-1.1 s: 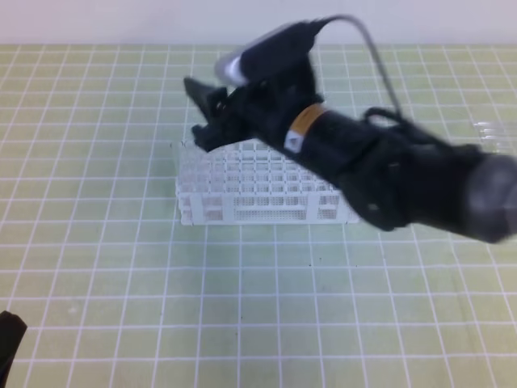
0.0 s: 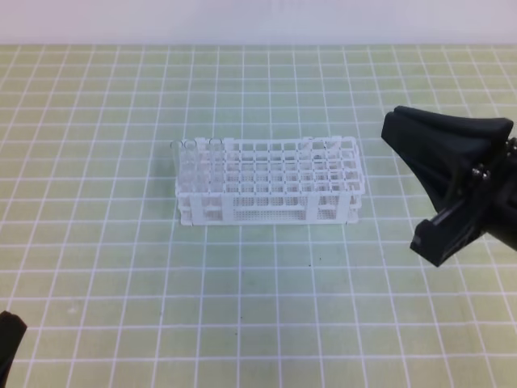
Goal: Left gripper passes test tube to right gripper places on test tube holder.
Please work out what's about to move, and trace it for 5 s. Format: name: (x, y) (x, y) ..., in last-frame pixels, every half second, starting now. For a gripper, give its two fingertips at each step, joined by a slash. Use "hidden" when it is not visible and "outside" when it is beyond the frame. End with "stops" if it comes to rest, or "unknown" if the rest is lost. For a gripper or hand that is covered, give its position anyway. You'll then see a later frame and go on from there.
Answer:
left gripper: (22, 323)/(6, 313) (22, 323)/(6, 313) (22, 323)/(6, 313) (22, 324)/(6, 313) (23, 324)/(7, 314) (23, 324)/(7, 314) (5, 317)/(0, 308) outside outside outside outside

